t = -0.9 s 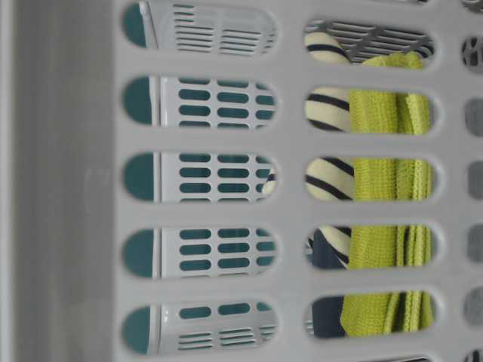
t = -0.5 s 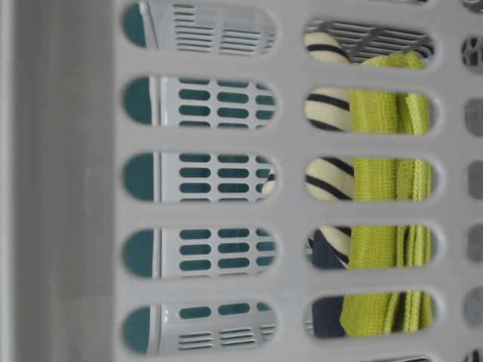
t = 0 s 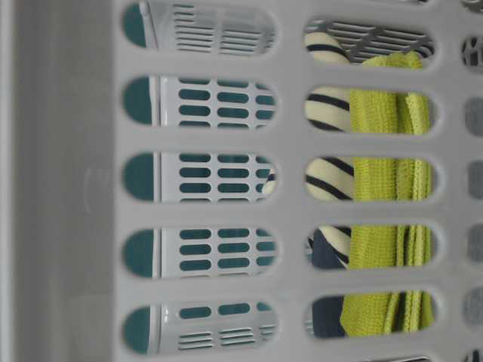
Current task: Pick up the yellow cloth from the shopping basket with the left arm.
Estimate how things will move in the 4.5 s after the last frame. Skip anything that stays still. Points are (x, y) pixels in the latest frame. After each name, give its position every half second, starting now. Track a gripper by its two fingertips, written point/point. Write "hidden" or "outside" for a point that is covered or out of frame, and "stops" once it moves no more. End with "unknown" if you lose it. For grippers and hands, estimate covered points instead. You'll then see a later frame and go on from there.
yellow cloth: (389, 195) (389, 195) (389, 195) (305, 189) (222, 183) (155, 178) hidden hidden hidden hidden
robot gripper: outside (171, 246)/(165, 237) (298, 240)/(325, 195) (243, 224)/(258, 191) (188, 208)/(190, 188) (143, 195)/(136, 185) outside outside outside outside

